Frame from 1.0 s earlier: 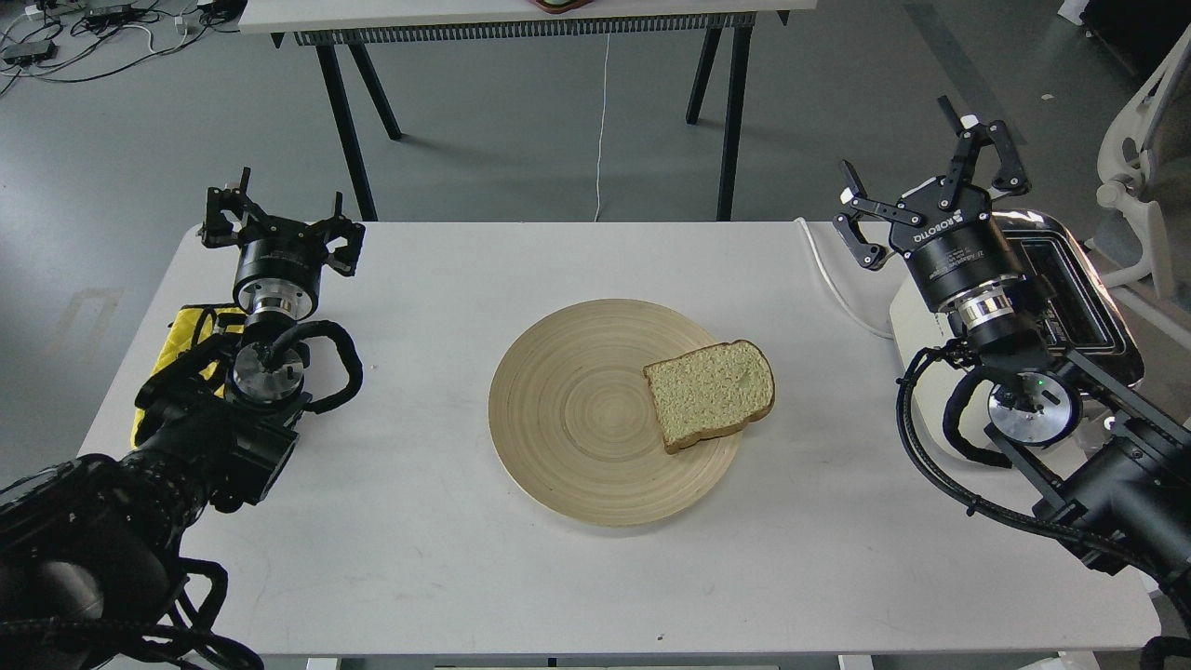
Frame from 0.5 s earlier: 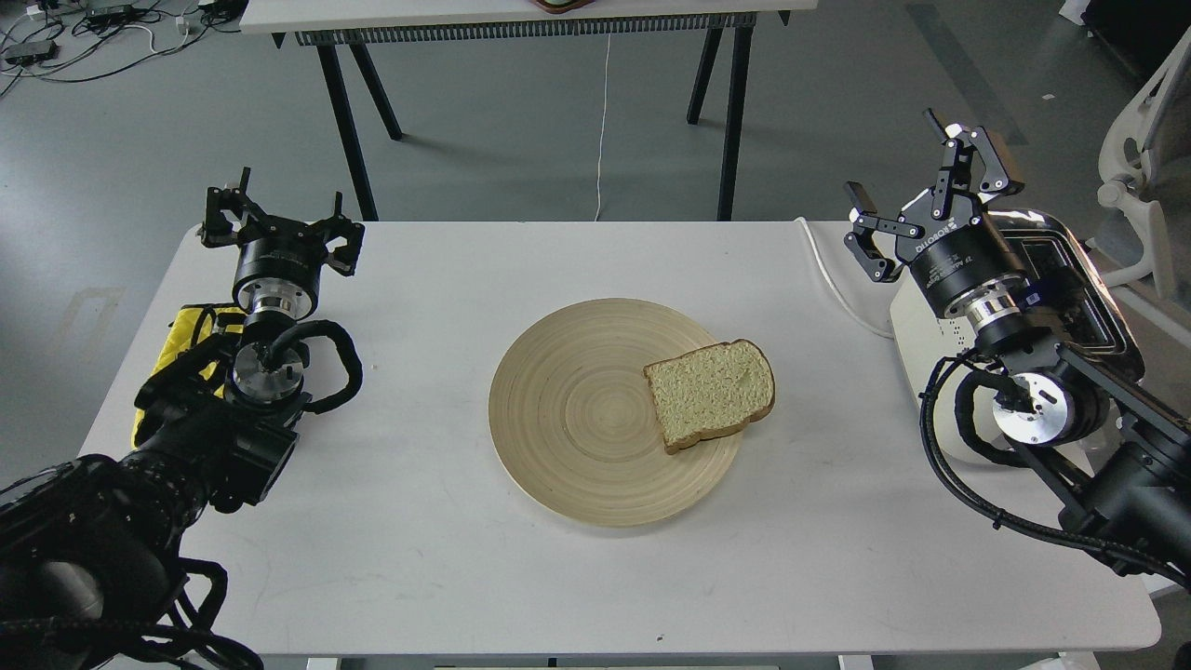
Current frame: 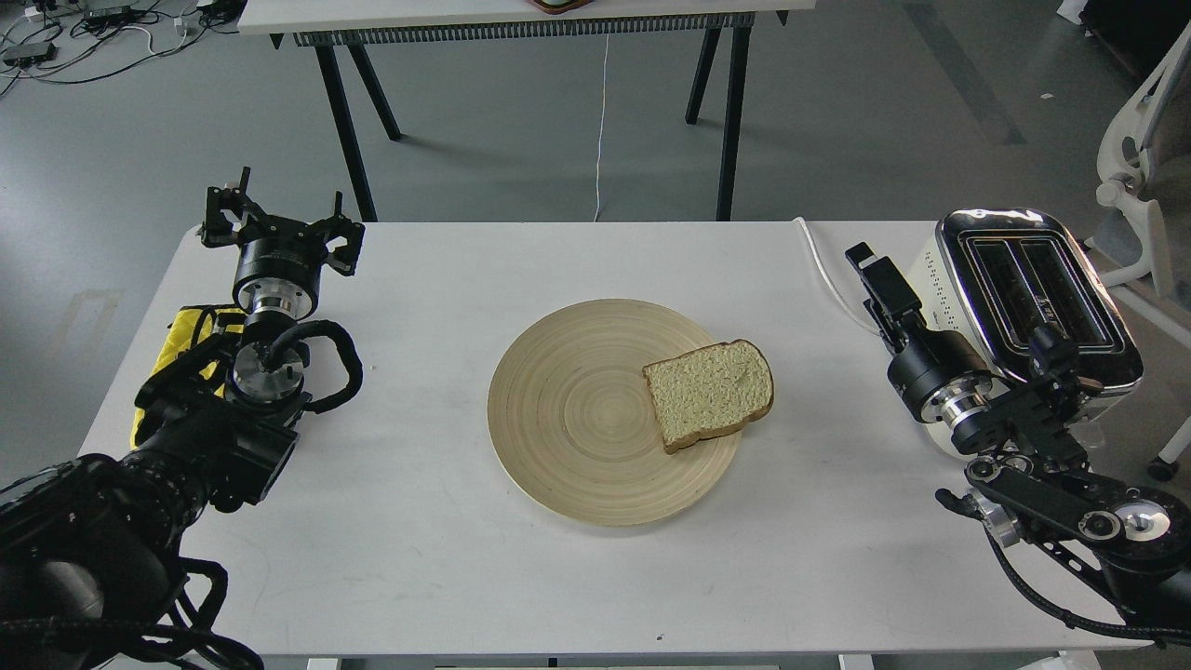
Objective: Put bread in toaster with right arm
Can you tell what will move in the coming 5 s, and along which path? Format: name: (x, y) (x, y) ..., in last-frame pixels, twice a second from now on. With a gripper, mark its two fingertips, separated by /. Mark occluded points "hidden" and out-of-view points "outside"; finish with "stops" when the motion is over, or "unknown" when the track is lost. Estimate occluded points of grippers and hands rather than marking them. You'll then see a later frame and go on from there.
slice of bread: (709, 393) (709, 393) (709, 393) (722, 369) (962, 153) (1060, 218) (1067, 262) (1046, 281) (1027, 289) stops
robot's right gripper: (854, 262)/(873, 305) (793, 350)/(820, 388) (770, 383)/(772, 385) (787, 347)/(787, 347) (1073, 116)/(1073, 116) (1162, 205)/(1162, 205) (1154, 238)/(1154, 238) (1085, 272)/(1148, 286) (1088, 105)/(1109, 156) (863, 127)/(814, 196) unknown

